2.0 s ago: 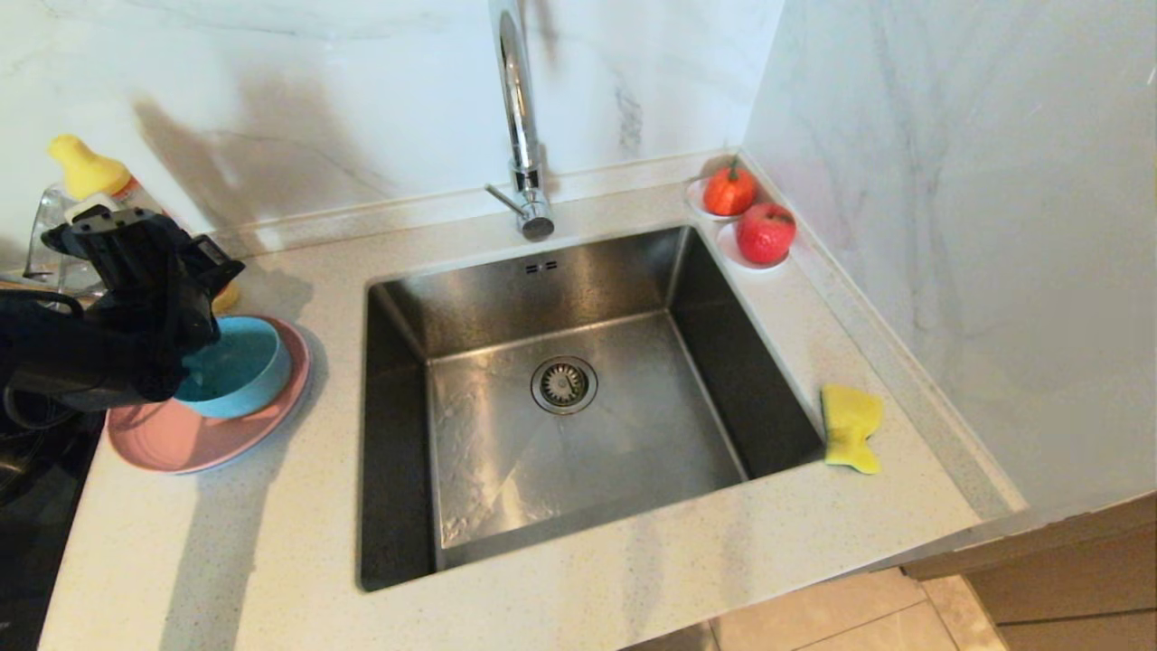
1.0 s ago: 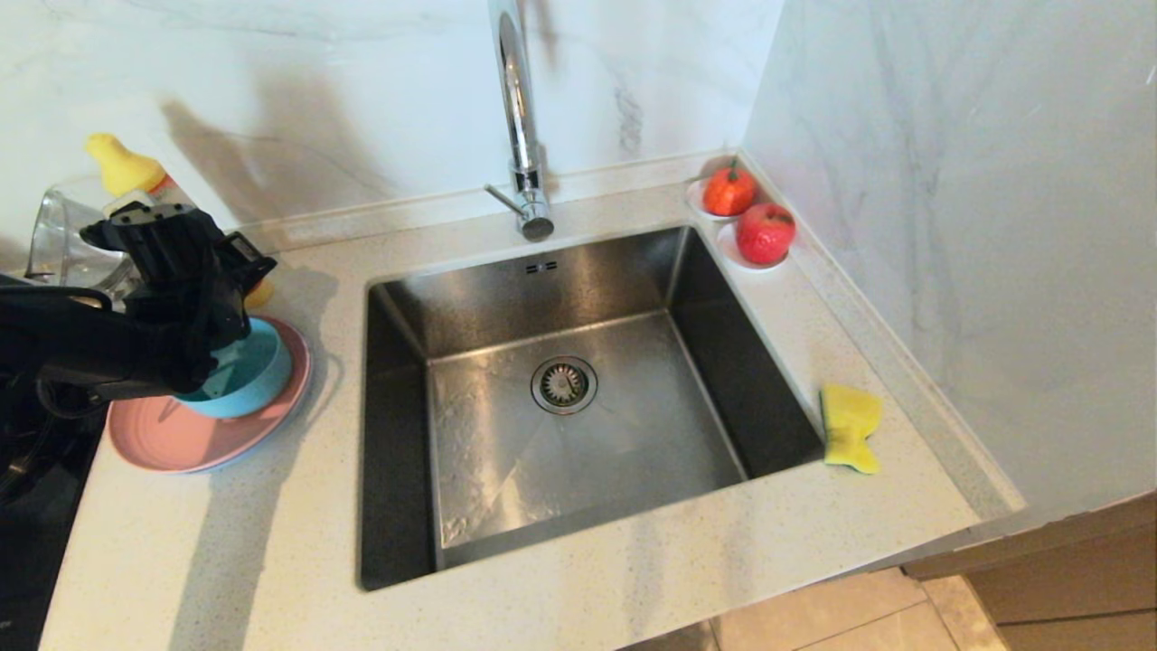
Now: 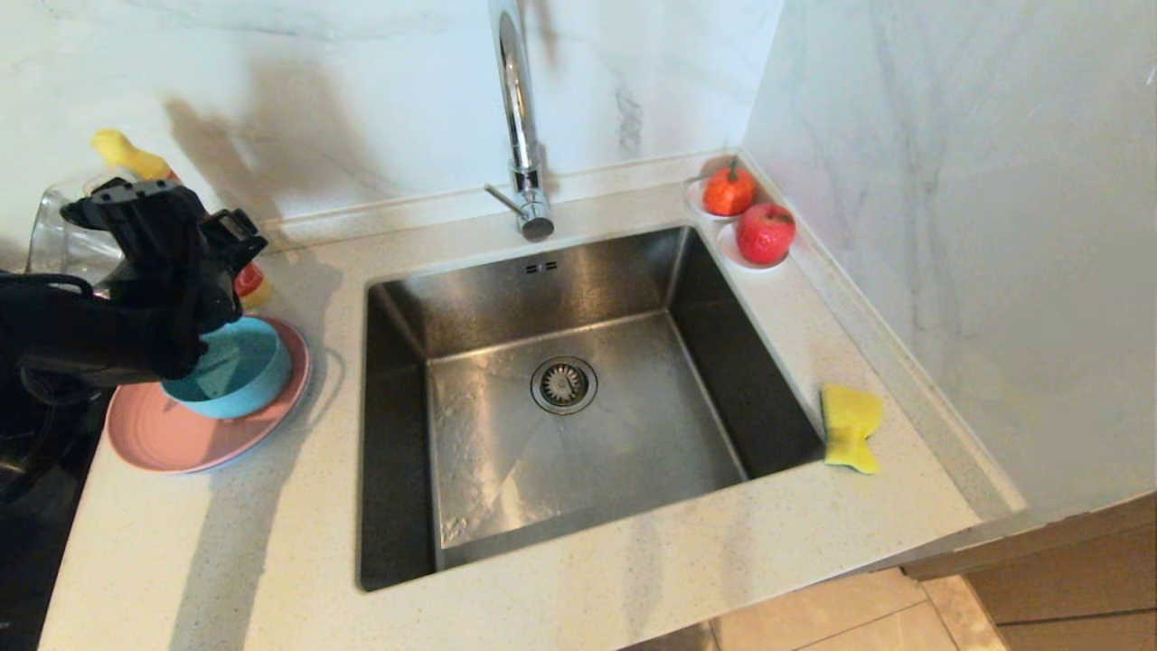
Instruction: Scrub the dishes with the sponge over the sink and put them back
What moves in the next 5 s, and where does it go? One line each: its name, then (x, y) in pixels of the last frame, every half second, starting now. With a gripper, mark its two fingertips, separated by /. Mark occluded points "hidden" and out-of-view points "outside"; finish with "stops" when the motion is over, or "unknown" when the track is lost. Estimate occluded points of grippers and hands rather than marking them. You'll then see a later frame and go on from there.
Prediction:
robot's left gripper: (174, 250)/(240, 213) (92, 170)/(175, 119) outside/(75, 11) outside outside (238, 194)/(239, 193) (400, 196)/(400, 195) (449, 192)/(449, 191) (464, 192)/(464, 191) (470, 183)/(470, 182) (477, 186)/(478, 185)

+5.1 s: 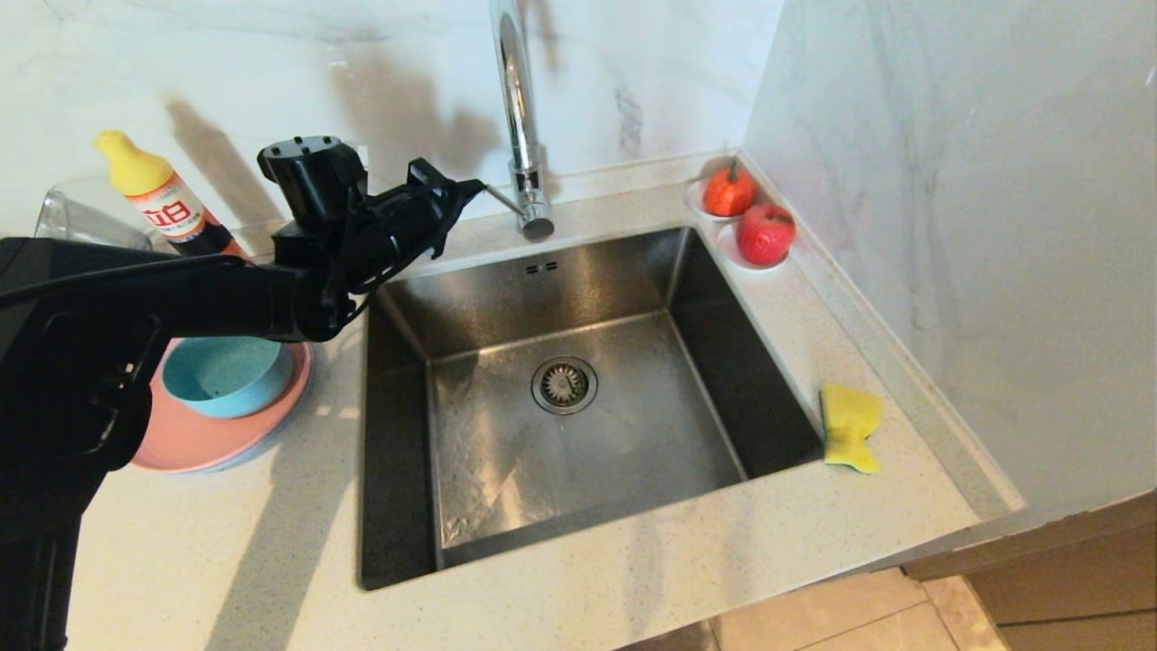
robot's left gripper: (480, 187)/(481, 186) (487, 187)/(487, 186) (484, 179)/(485, 178) (483, 171)/(483, 170) (492, 178)/(492, 178) (498, 187)/(498, 187) (498, 196)/(498, 195) (479, 188)/(479, 187) (421, 158)/(421, 157) (316, 128)/(317, 127) (114, 200)/(116, 200)

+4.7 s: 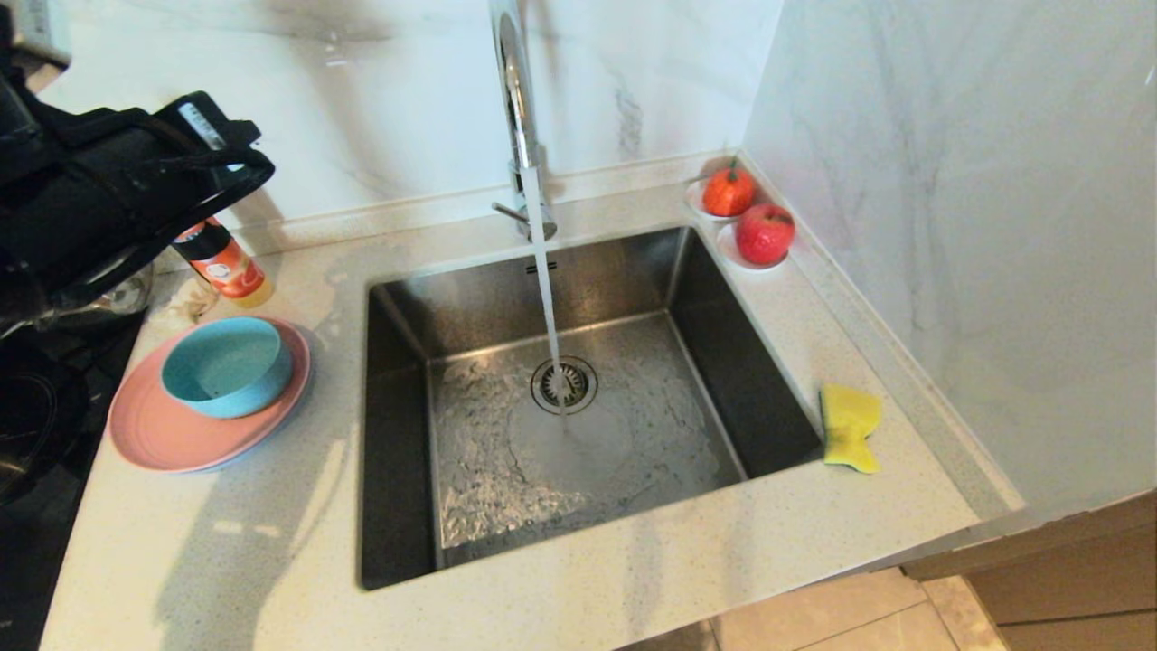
robot's left gripper: (256, 134)/(258, 133) (25, 261)/(27, 261) outside outside stops
robot's right gripper: outside outside outside outside outside outside outside outside outside (1138, 435)/(1140, 435) (952, 460)/(954, 460)

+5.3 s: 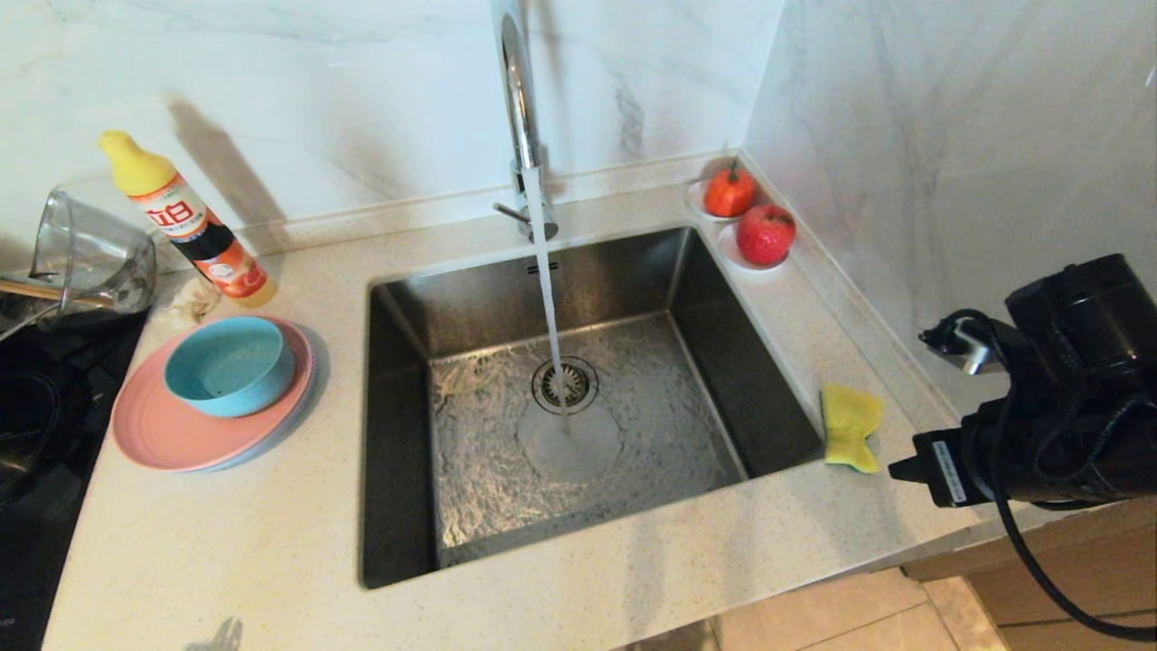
robot's right gripper: (903, 468)/(924, 466) (850, 449)/(920, 457) (821, 439)/(905, 457) (811, 417)/(896, 438) (811, 410)/(898, 434) (811, 423)/(903, 455) (797, 430)/(892, 464) (798, 424)/(893, 460) (799, 407)/(892, 443) (804, 405)/(894, 442) (819, 410)/(877, 433)

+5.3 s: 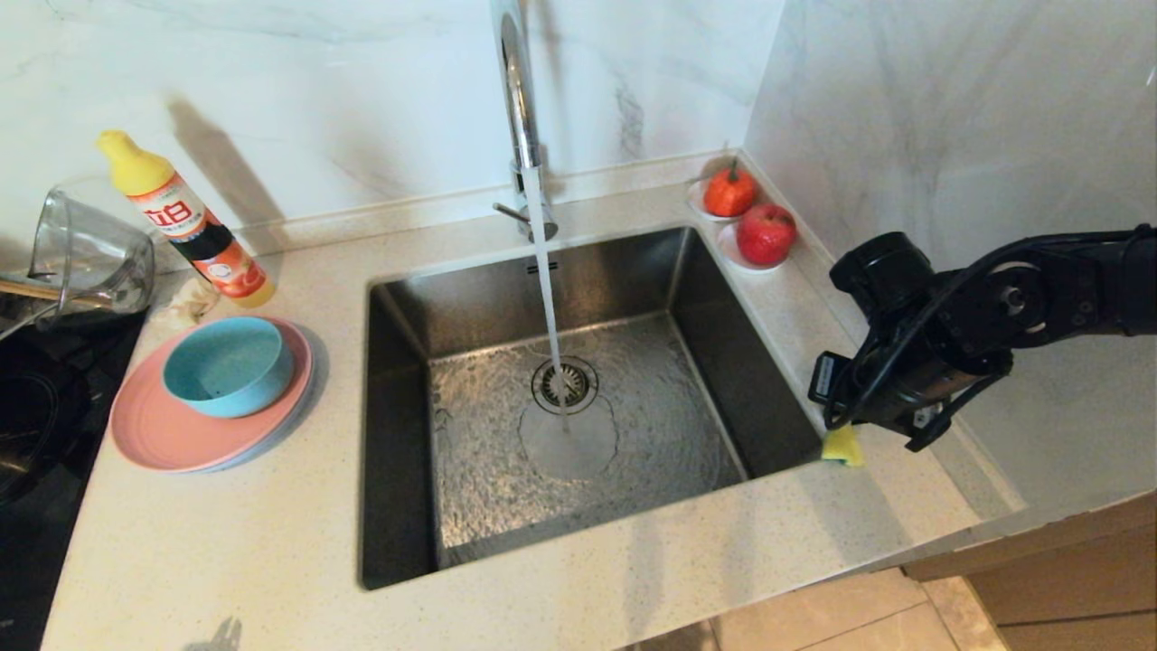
yellow and green sponge: (842, 423) (855, 419) (896, 450) (953, 545) (984, 604) (972, 599) (947, 581) (919, 563) (901, 543) (890, 511) (879, 478)
robot's right gripper: (839, 417)/(851, 421) (855, 414)/(857, 416) (874, 412)/(877, 413) (921, 541)/(923, 539) (956, 596)/(957, 593) (955, 591)/(958, 588) (939, 574)/(941, 573) (904, 548)/(906, 547) (888, 532)/(890, 532) (880, 492)/(882, 491) (871, 465)/(873, 464)

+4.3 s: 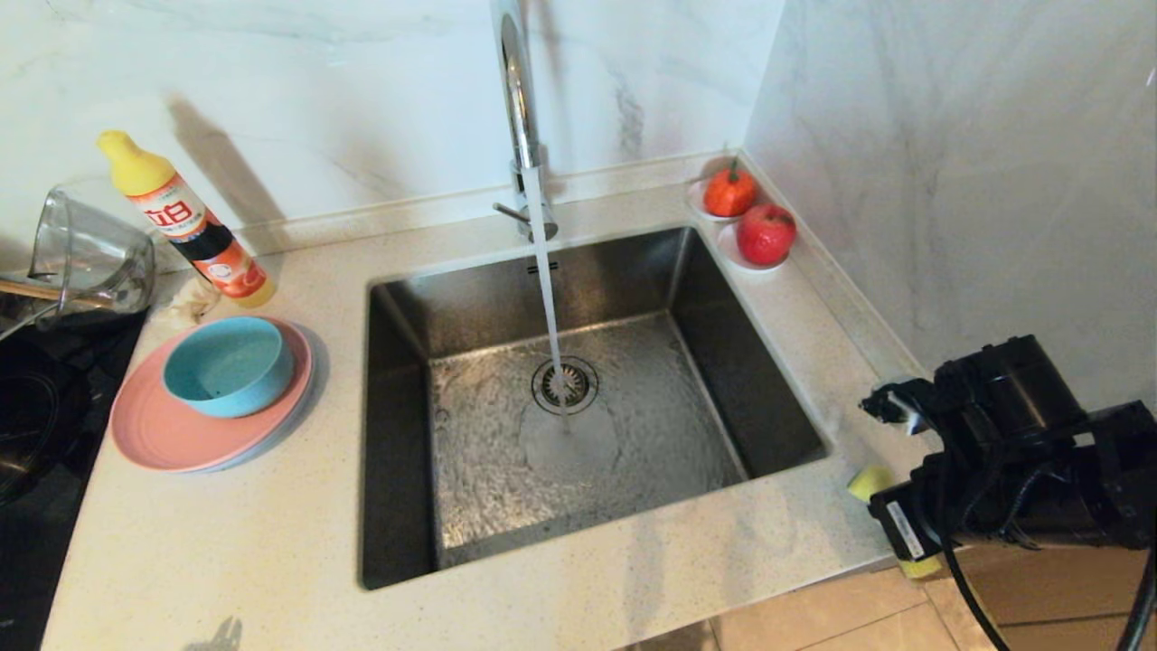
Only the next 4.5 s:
yellow and green sponge: (893, 523) (882, 488) (870, 467) (860, 460) (850, 459) stops
robot's right gripper: (882, 509)/(884, 508) (875, 474)/(877, 474) (864, 455)/(866, 454) (843, 449)/(871, 441) (828, 450)/(890, 434) (833, 456)/(908, 435) (841, 478)/(923, 455) (844, 492)/(928, 468) stops

